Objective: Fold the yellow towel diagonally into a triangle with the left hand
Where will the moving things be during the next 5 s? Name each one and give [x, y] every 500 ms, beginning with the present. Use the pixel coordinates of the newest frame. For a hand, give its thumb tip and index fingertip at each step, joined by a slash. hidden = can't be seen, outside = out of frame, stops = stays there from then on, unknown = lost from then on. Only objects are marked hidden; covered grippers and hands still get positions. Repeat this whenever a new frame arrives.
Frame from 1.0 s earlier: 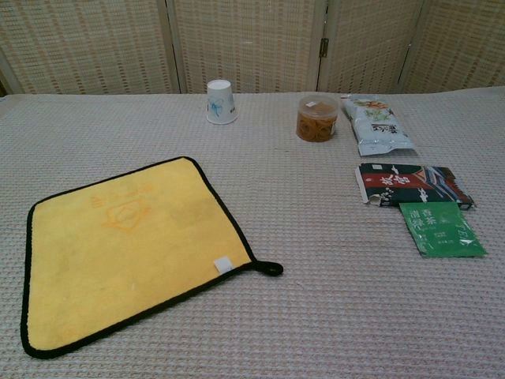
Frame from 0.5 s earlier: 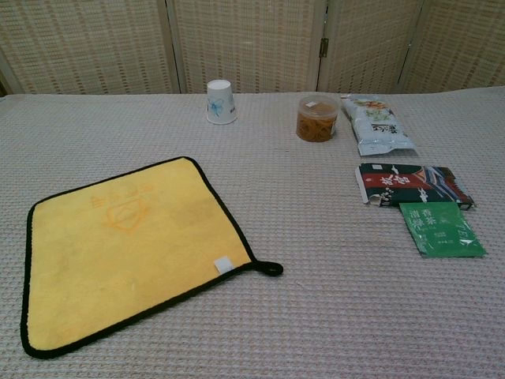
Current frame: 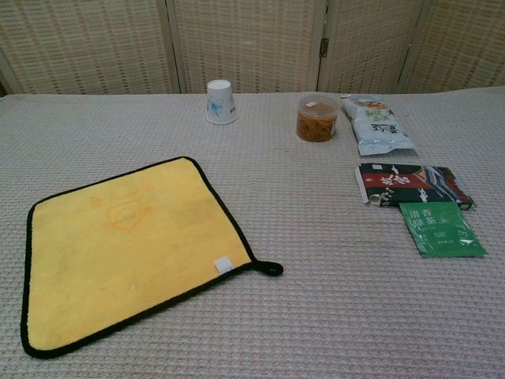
yellow towel with dark backing: [126, 249] [126, 249] [126, 249] [126, 248] [127, 246] [128, 239] [143, 231] [151, 226] [156, 216] [155, 208] [155, 205]
left robot hand: outside outside [16, 373]/[24, 340] [41, 353]/[45, 332] [47, 324]/[52, 315] [41, 291]/[47, 286] [69, 247]/[77, 242] [107, 196]/[114, 190] [133, 172]/[140, 167] [155, 159]/[162, 154] [171, 154]/[177, 149]

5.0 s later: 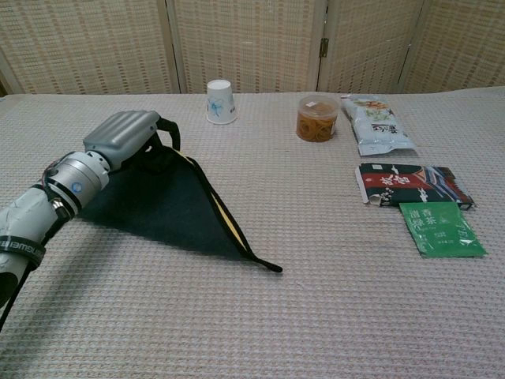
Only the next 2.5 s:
left robot hand: [171, 154]/[177, 149] [174, 156]/[180, 151] [172, 162]/[186, 150] [165, 148]/[181, 122] [109, 169]/[131, 125] [48, 212]/[77, 149]

